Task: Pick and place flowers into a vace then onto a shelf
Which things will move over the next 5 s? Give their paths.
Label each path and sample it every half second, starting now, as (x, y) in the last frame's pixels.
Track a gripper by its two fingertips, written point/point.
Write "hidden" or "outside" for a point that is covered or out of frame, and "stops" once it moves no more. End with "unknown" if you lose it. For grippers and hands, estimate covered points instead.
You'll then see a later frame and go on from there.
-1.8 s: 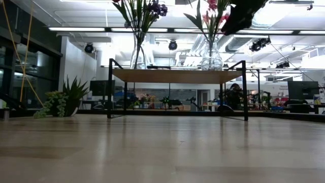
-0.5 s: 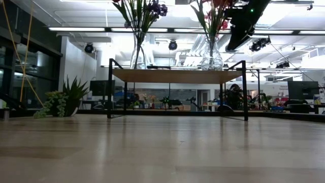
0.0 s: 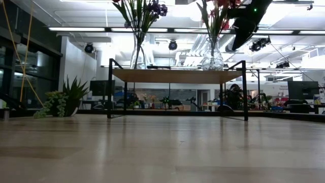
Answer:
pink flower bunch: (213, 29) (208, 31) (208, 31) (208, 31) (209, 31) (210, 31) (212, 31) (219, 31) (218, 31) (213, 31) (209, 31)
robot's right gripper: (233, 49)/(236, 48) (235, 57)/(237, 55) (235, 56)/(237, 54) (234, 47)/(235, 46) (232, 52)/(234, 50) (236, 53)/(237, 52) (241, 54)/(240, 52) (242, 47)/(241, 47) (236, 46)/(235, 45) (232, 45)/(232, 44) (232, 53)/(231, 51)

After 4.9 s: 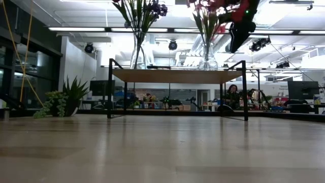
red flower bunch: (219, 24) (221, 25) (223, 25) (224, 26) (225, 26) (225, 26) (226, 25) (226, 25) (226, 25) (227, 21) (224, 20)
pink flower bunch: (209, 31) (209, 31) (209, 32) (208, 32) (208, 32) (208, 32) (209, 32) (210, 32) (211, 32) (220, 33) (217, 33)
robot's right gripper: (232, 53)/(231, 51) (235, 53)/(233, 52) (239, 54)/(238, 53) (245, 55)/(245, 55) (248, 55)/(248, 55) (248, 55)/(248, 55) (248, 55)/(248, 55) (248, 55)/(247, 55) (250, 53)/(250, 53) (246, 48)/(247, 48) (239, 48)/(241, 48)

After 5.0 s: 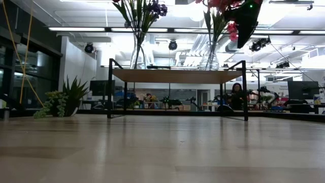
pink flower bunch: (217, 33) (214, 32) (211, 32) (208, 32) (210, 31) (212, 31) (212, 31) (211, 31) (211, 31) (214, 31) (215, 31)
robot's right gripper: (239, 48)/(241, 48) (235, 47)/(236, 47) (231, 46)/(233, 46) (230, 46)/(233, 45) (235, 47)/(236, 47) (238, 47)/(239, 48) (239, 47)/(240, 48) (238, 37)/(239, 39) (239, 49)/(239, 50) (246, 46)/(246, 48) (241, 45)/(241, 46)

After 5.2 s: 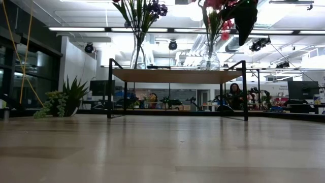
robot's right gripper: (241, 45)/(241, 46) (241, 39)/(242, 40) (243, 41)/(243, 43) (239, 35)/(240, 39) (239, 34)/(240, 39) (244, 38)/(246, 41) (245, 40)/(249, 43) (241, 36)/(245, 41) (243, 39)/(247, 42) (246, 41)/(251, 42) (242, 38)/(245, 40)

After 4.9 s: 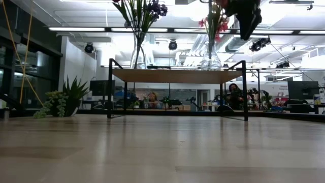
red flower bunch: (218, 17) (217, 16) (216, 18) (214, 18) (213, 17) (213, 15) (212, 15) (212, 14) (212, 13) (213, 16) (214, 22)
robot's right gripper: (244, 39)/(247, 40) (245, 36)/(246, 37) (244, 40)/(246, 39) (240, 36)/(240, 40) (236, 33)/(238, 40) (233, 31)/(235, 39) (227, 29)/(229, 38) (228, 29)/(230, 38) (230, 24)/(232, 32) (232, 23)/(234, 32) (236, 22)/(238, 32)

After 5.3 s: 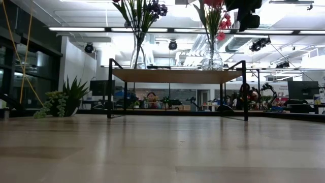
robot's left gripper: outside outside outside outside outside outside outside (71, 38)/(81, 14) (69, 37)/(73, 15) (68, 30)/(67, 7) (68, 41)/(64, 17)
robot's right gripper: (238, 21)/(240, 32) (243, 20)/(245, 29) (248, 13)/(250, 23) outside/(268, 3) outside outside outside outside outside outside outside

